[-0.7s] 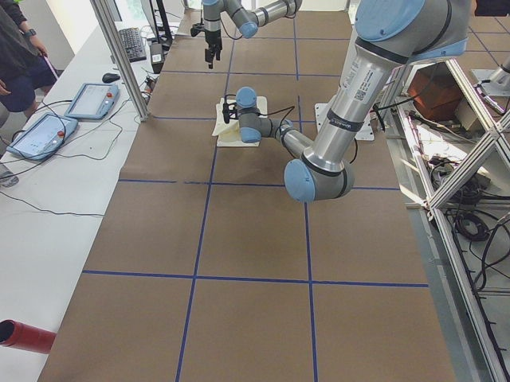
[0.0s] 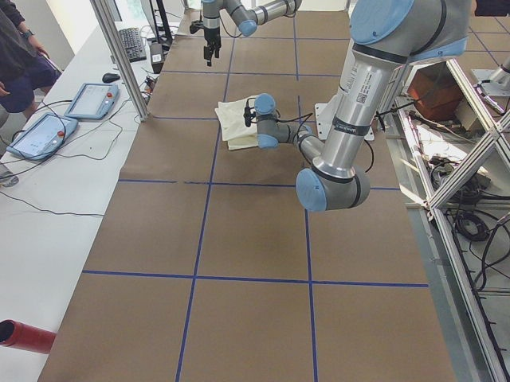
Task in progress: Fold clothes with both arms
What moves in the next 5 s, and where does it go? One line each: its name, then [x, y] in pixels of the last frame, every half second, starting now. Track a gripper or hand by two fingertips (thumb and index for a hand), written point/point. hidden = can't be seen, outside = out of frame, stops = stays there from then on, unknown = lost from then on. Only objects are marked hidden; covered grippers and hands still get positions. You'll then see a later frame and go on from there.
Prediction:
human hand on the right: [42, 53]/[48, 56] [42, 52]/[47, 56] [42, 51]/[47, 56] [38, 45]/[42, 50] [33, 38]/[37, 43] [33, 31]/[37, 35] [33, 23]/[38, 28] [33, 17]/[38, 22] outside outside outside
robot's left gripper: [268, 133]/[268, 116] [283, 132]/[282, 114] [291, 136]/[291, 117] [255, 142]/[254, 121] [217, 166]/[219, 145] [162, 212]/[172, 190] [167, 238]/[183, 217] [194, 256]/[210, 234] [212, 275]/[224, 249] [218, 278]/[229, 252] [218, 277]/[229, 251]
robot's right gripper: [210, 66]/[217, 59] [211, 65]/[218, 58] [212, 63]/[218, 56] [216, 54]/[222, 47] [220, 51]/[225, 43] [225, 35]/[227, 27] [238, 21]/[237, 15] [244, 17]/[243, 11] [247, 15]/[247, 9] [251, 11]/[252, 6] [254, 9]/[255, 4]

